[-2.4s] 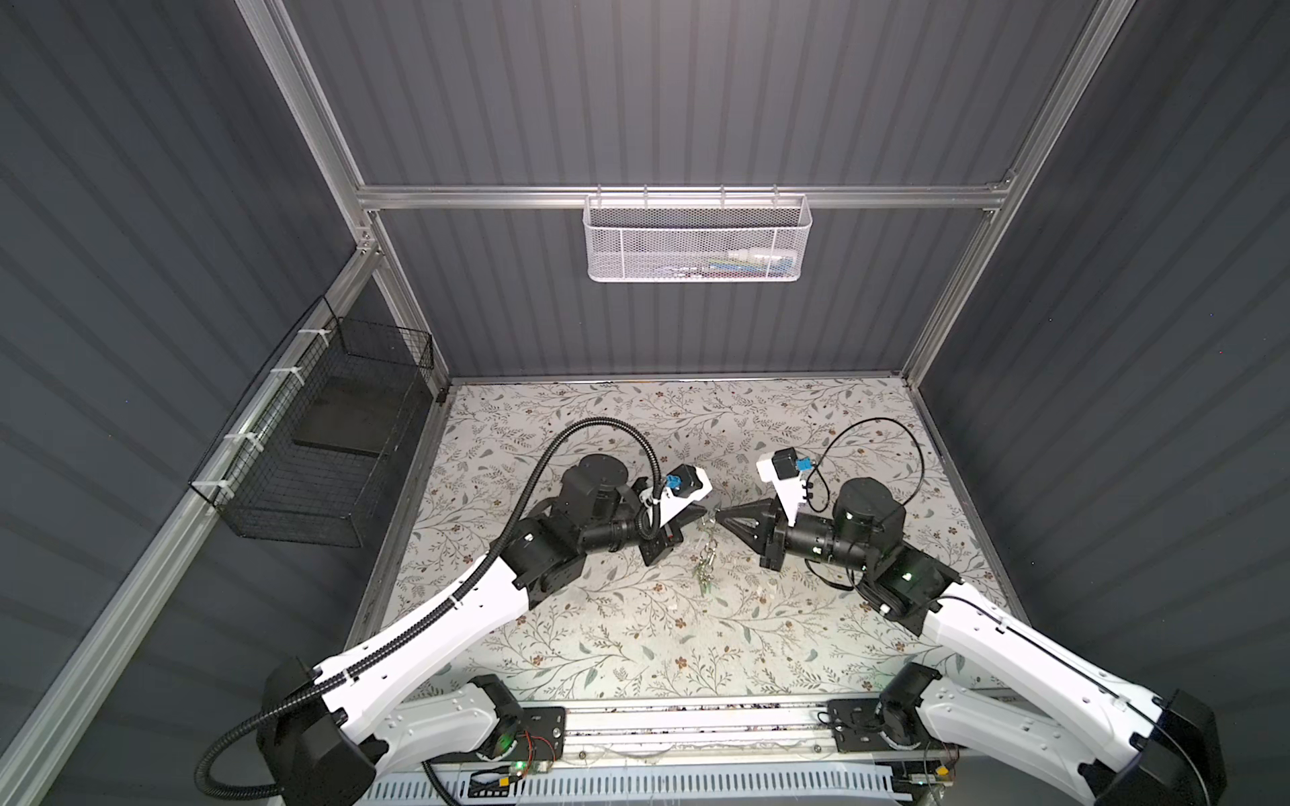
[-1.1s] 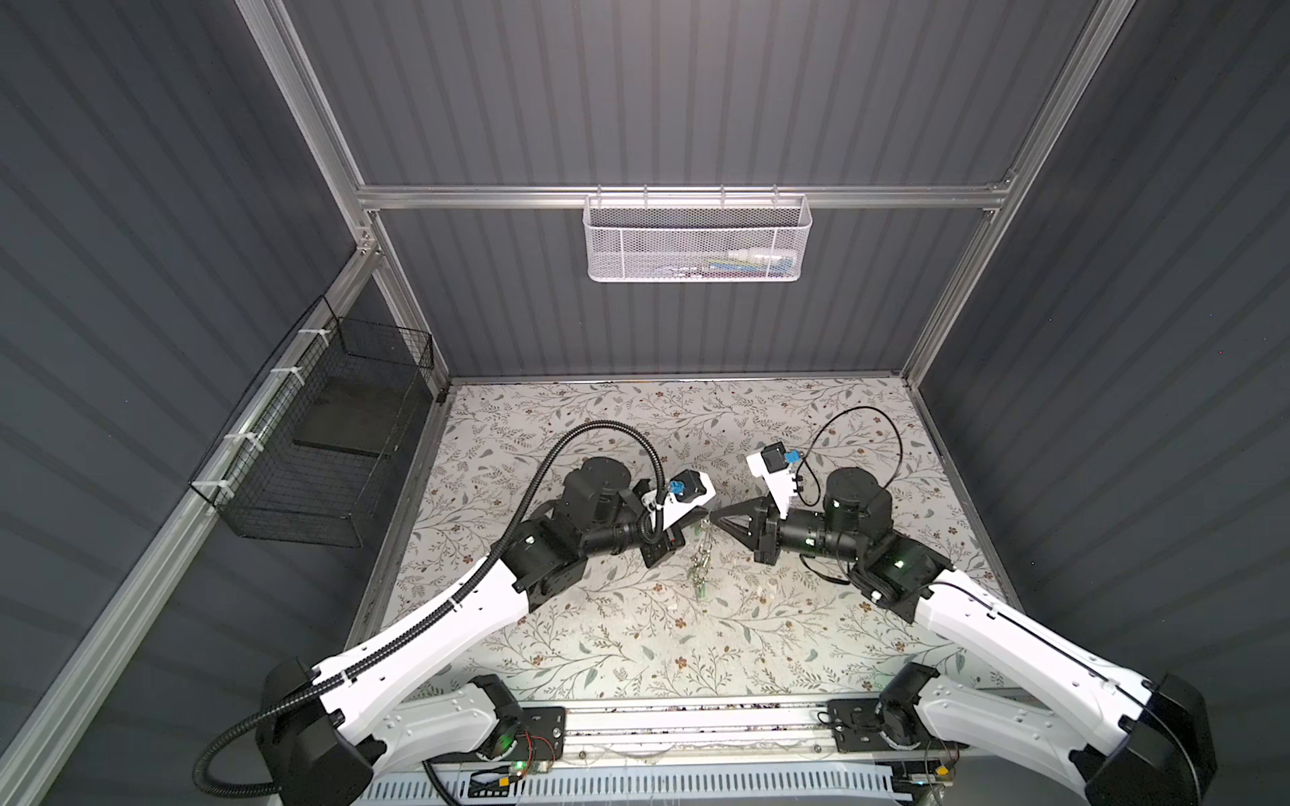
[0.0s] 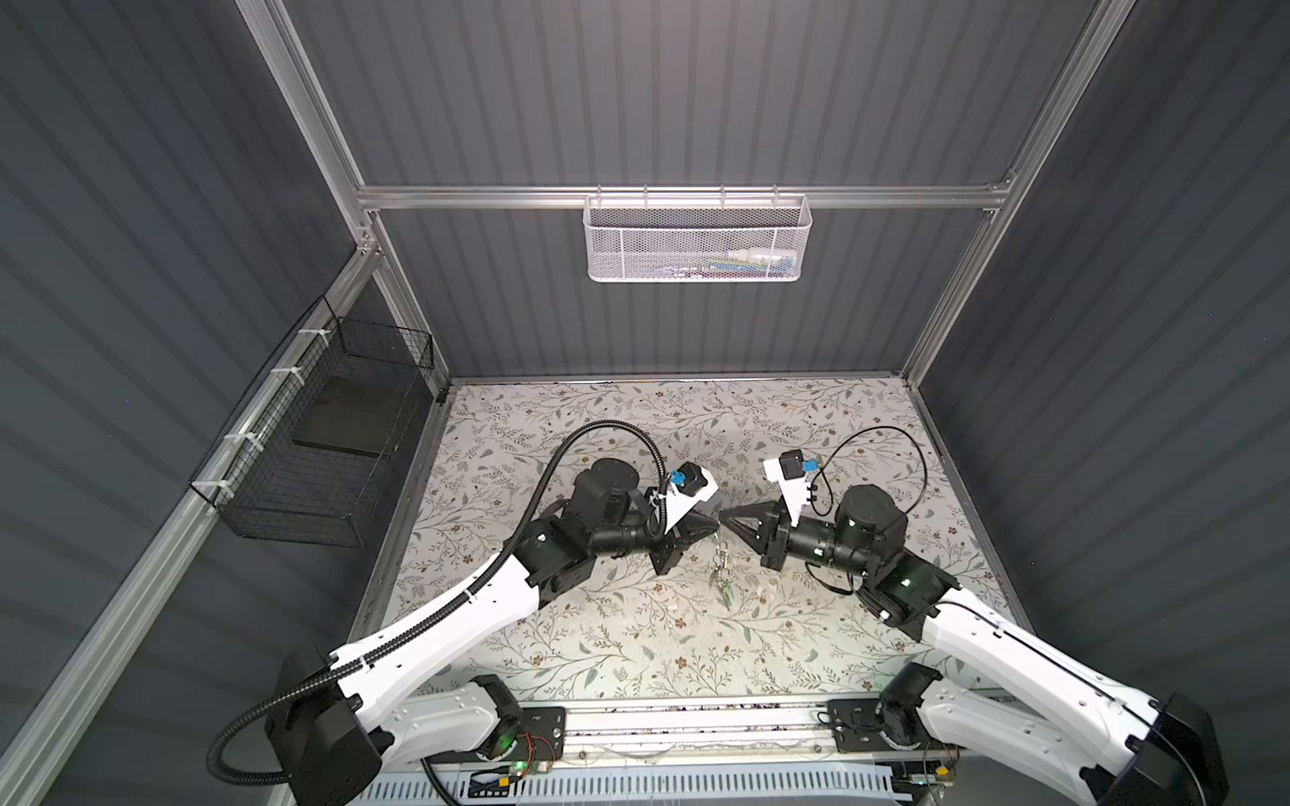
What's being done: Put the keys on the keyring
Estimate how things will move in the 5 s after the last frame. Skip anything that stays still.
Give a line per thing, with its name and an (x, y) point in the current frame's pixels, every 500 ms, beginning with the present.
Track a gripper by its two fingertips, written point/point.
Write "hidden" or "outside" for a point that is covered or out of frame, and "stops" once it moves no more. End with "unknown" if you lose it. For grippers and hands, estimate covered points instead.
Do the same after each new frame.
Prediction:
metal keyring holder with rings: (722, 552) (720, 545) (721, 538) (724, 537) (726, 538) (727, 539) (715, 552) (693, 572) (679, 584) stops
key with green tag: (726, 594) (723, 589) (720, 584) (719, 581) (723, 581) (726, 582) (715, 589) (692, 604) (677, 617) stops
robot's left gripper: (717, 526)/(718, 529) (710, 502)/(726, 525) (709, 484)/(717, 493) (718, 491)/(724, 499) (726, 500)/(731, 507) (730, 508)/(730, 508) (722, 517)/(723, 517) (694, 549)/(694, 550) (687, 557)/(687, 558) stops
robot's right gripper: (720, 513)/(720, 513) (726, 505)/(726, 505) (731, 505)/(731, 504) (732, 506)/(732, 506) (733, 505)/(733, 505) (734, 504)/(734, 504) (734, 521)/(736, 512) (719, 533)/(723, 524) (694, 546)/(697, 537) (691, 554)/(692, 547) (690, 555)/(690, 554)

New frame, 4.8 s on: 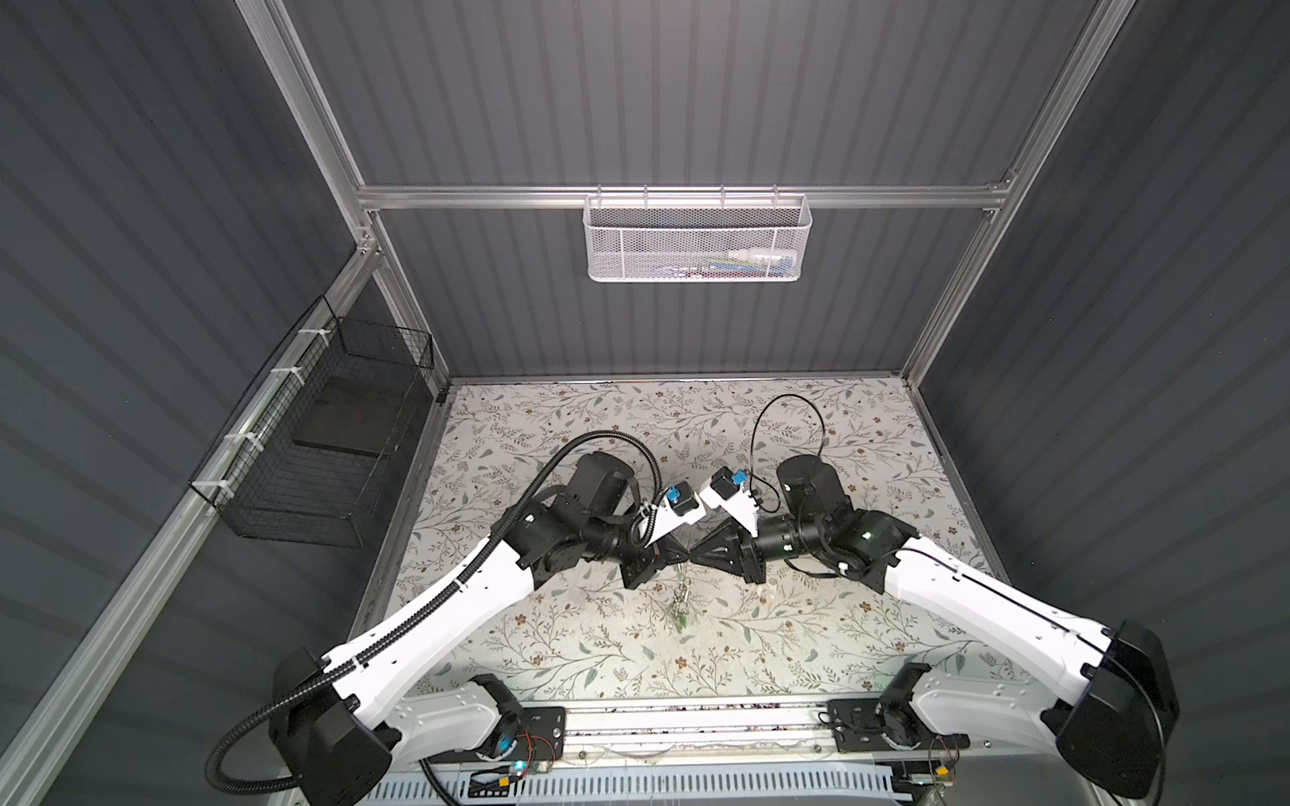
metal keyring holder with rings: (681, 584) (686, 581) (699, 557) (706, 544) (706, 549) (715, 539) stops
key with green tag: (679, 619) (682, 618) (695, 586) (703, 570) (701, 585) (714, 568) (720, 563) (714, 570) stops
second key with green tag: hidden hidden hidden hidden hidden hidden hidden (709, 541) (704, 575) stops
robot's left gripper: (688, 558)/(688, 558) (685, 551)/(689, 561) (686, 521)/(694, 535) (696, 514)/(705, 526) (703, 515)/(704, 515) (713, 519)/(714, 519) (705, 516)/(713, 527) (697, 493)/(707, 502) (709, 498)/(716, 505) stops
robot's right gripper: (689, 555)/(690, 551) (691, 553)/(691, 553) (712, 522)/(712, 522) (716, 514)/(716, 514) (716, 513)/(716, 513) (718, 505)/(718, 505) stops

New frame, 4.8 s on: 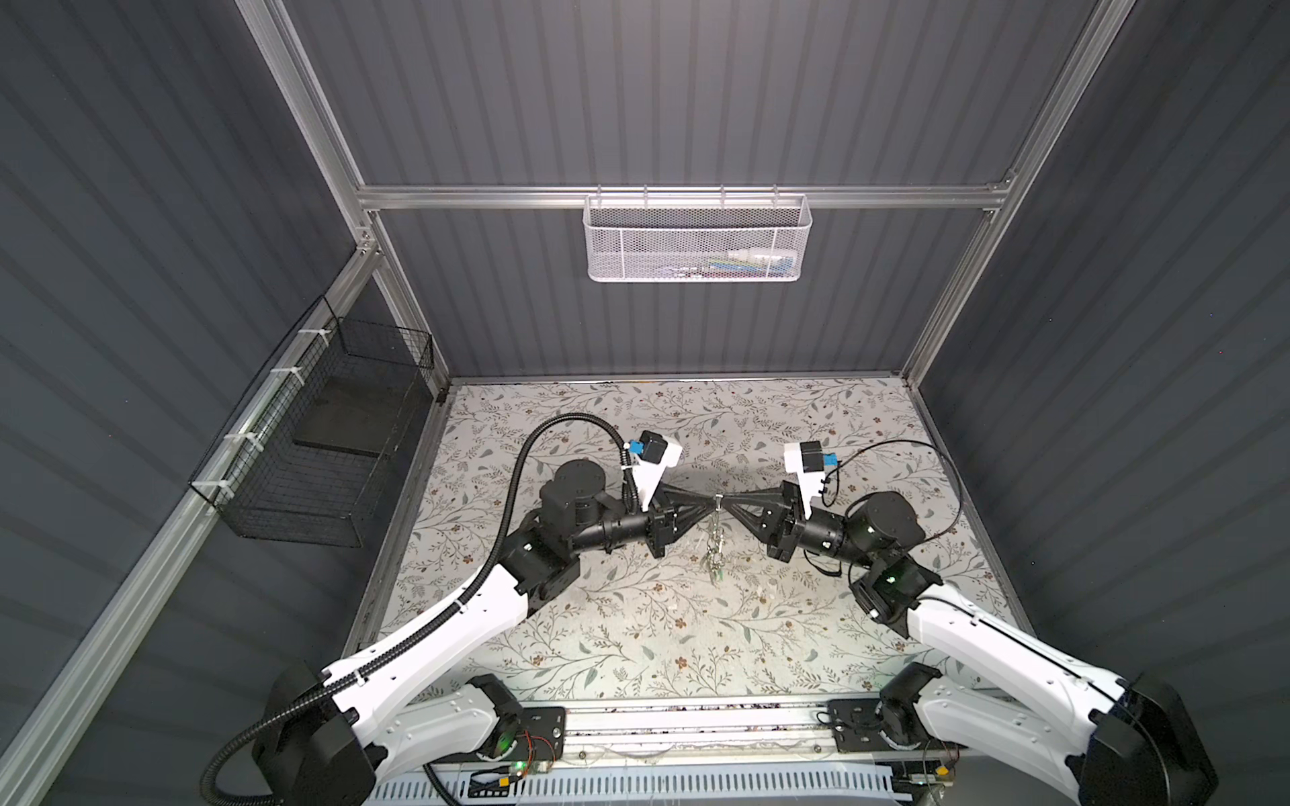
metal keyring holder with rings: (716, 534) (709, 545) (702, 556) (695, 567) (691, 575) (689, 576) (691, 576) (691, 576) (698, 557) stops
key with green tag: (713, 570) (707, 580) (700, 590) (693, 603) (689, 612) (689, 611) (693, 612) (690, 609) (696, 583) (697, 600) (695, 584)
second key with green tag: (713, 566) (707, 576) (700, 586) (693, 599) (689, 608) (687, 607) (691, 608) (688, 605) (695, 579) (697, 594) (695, 580)
robot's left gripper: (713, 503)/(716, 506) (717, 504)/(718, 505) (710, 520)/(710, 520) (698, 545)/(698, 545) (697, 546)/(697, 547) (696, 550)/(697, 550) (696, 549)/(697, 550) (694, 546)/(698, 552) (696, 531)/(701, 540) stops
robot's right gripper: (723, 500)/(723, 500) (723, 500)/(723, 500) (728, 516)/(730, 508) (709, 534)/(712, 523) (702, 542)/(703, 534) (696, 544)/(697, 540) (696, 545)/(697, 539) (698, 542)/(698, 542) (709, 527)/(709, 527) stops

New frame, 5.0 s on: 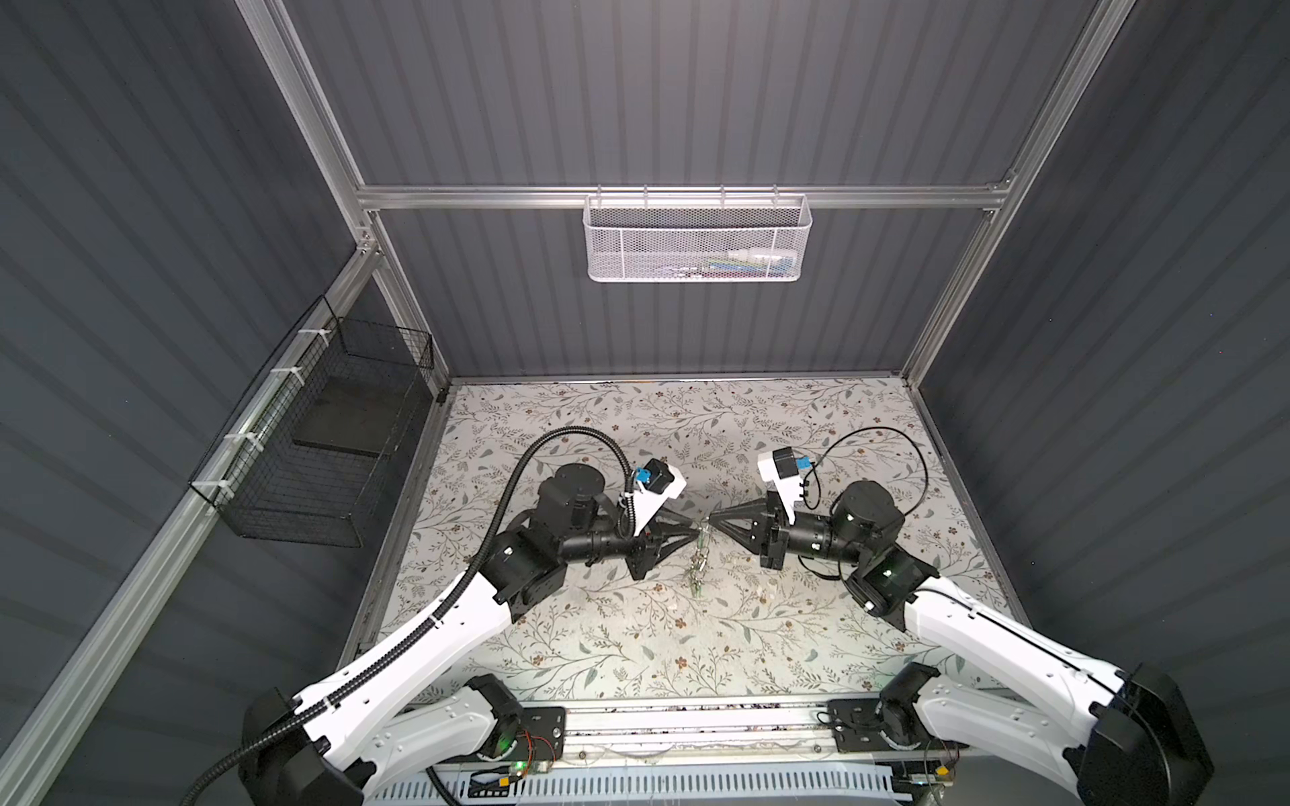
metal keyring holder with rings: (701, 554) (701, 556) (709, 553) (718, 550) (709, 536) (701, 548) (709, 552) (712, 552) (696, 570) stops
key with green tag: (695, 584) (695, 596) (694, 600) (709, 598) (711, 568) (701, 594) (695, 611) (716, 588) (698, 600) (690, 621) (695, 619)
second key with green tag: (695, 580) (695, 590) (695, 594) (709, 590) (701, 542) (695, 538) (697, 604) (713, 582) (696, 574) (689, 616) (693, 615)
robot's left gripper: (692, 525)/(698, 535) (696, 531)/(698, 534) (701, 534)/(702, 534) (706, 531)/(706, 532) (688, 511)/(698, 524) (699, 509)/(705, 517) (706, 517)/(709, 520) (704, 526)/(704, 527) (698, 544)/(698, 544) stops
robot's right gripper: (710, 518)/(710, 517) (709, 519)/(709, 519) (709, 517)/(709, 517) (709, 510)/(709, 510) (711, 507)/(711, 507) (711, 511)/(711, 511) (711, 512)/(711, 511) (713, 522)/(714, 515) (715, 532)/(716, 525) (704, 546)/(705, 539) (700, 551)/(701, 545)

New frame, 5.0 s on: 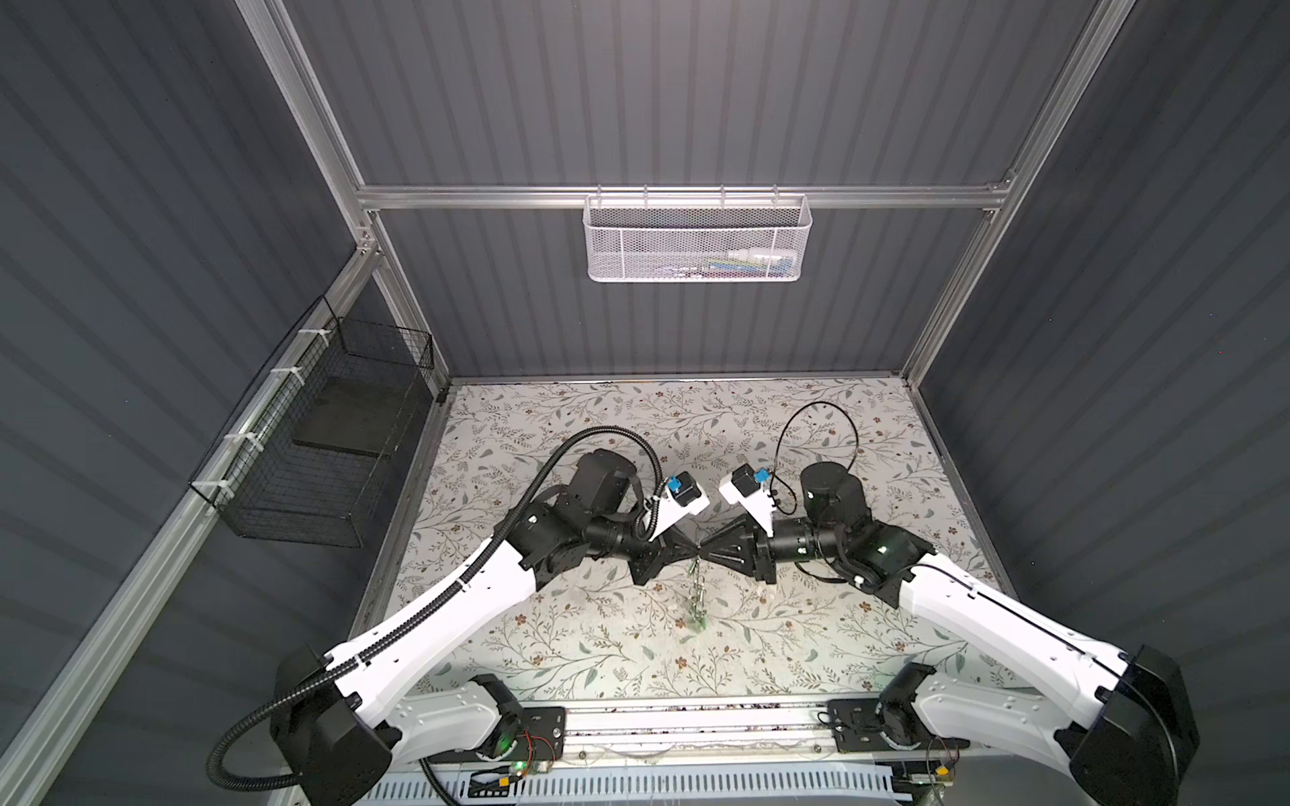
metal keyring holder with rings: (695, 580) (695, 584) (698, 582) (703, 565) (706, 557) (709, 562) (710, 561) (709, 556) (714, 559) (705, 566) (715, 564)
key with green tag: (695, 619) (699, 620) (699, 615) (702, 587) (706, 590) (710, 607) (711, 601) (711, 591) (717, 599) (704, 613) (721, 600)
second key with green tag: (693, 615) (697, 616) (697, 611) (700, 583) (704, 586) (708, 603) (709, 597) (709, 587) (715, 595) (701, 607) (716, 596)
robot's left gripper: (698, 553)/(698, 553) (698, 553)/(698, 553) (698, 551)/(699, 554) (676, 527)/(691, 557) (692, 531)/(707, 555) (703, 540)/(717, 564) (695, 534)/(708, 557) (697, 540)/(706, 555) (705, 543)/(708, 548) stops

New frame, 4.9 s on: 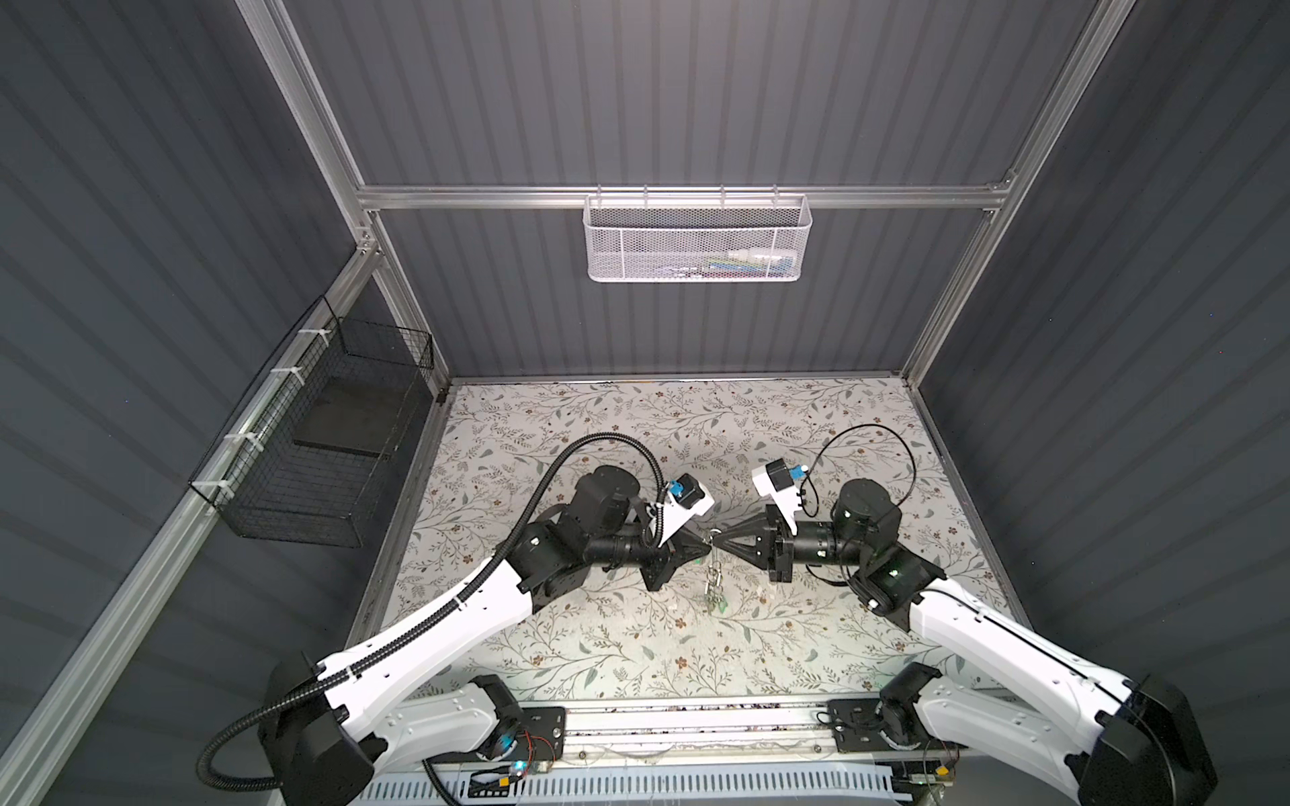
metal keyring holder with rings: (713, 564) (725, 561) (724, 565) (710, 575) (706, 571) (698, 560) (690, 569) (696, 565) (696, 551) (709, 557) (745, 503)
key with green tag: (718, 602) (739, 584) (737, 592) (706, 615) (708, 608) (699, 584) (713, 589) (711, 585) (695, 557) (712, 597) (740, 546)
second key with green tag: (713, 598) (734, 582) (709, 569) (698, 564) (706, 597) (697, 582) (711, 587) (709, 582) (693, 555) (712, 593) (753, 539)
robot's left gripper: (708, 549)/(709, 550) (714, 561)/(714, 562) (709, 559)/(710, 560) (705, 551)/(706, 552) (699, 540)/(700, 542) (700, 536)/(701, 537) (699, 535)/(700, 536) (701, 534)/(702, 535) (701, 540)/(702, 541) (709, 531)/(709, 533) (748, 468)/(749, 469)
robot's right gripper: (714, 539)/(714, 539) (714, 539)/(714, 539) (714, 542)/(714, 542) (714, 546)/(714, 546) (714, 549)/(714, 549) (714, 554)/(715, 540) (717, 551)/(724, 529) (707, 550)/(719, 527) (707, 533)/(726, 512) (743, 517)/(780, 498) (789, 520)/(833, 512)

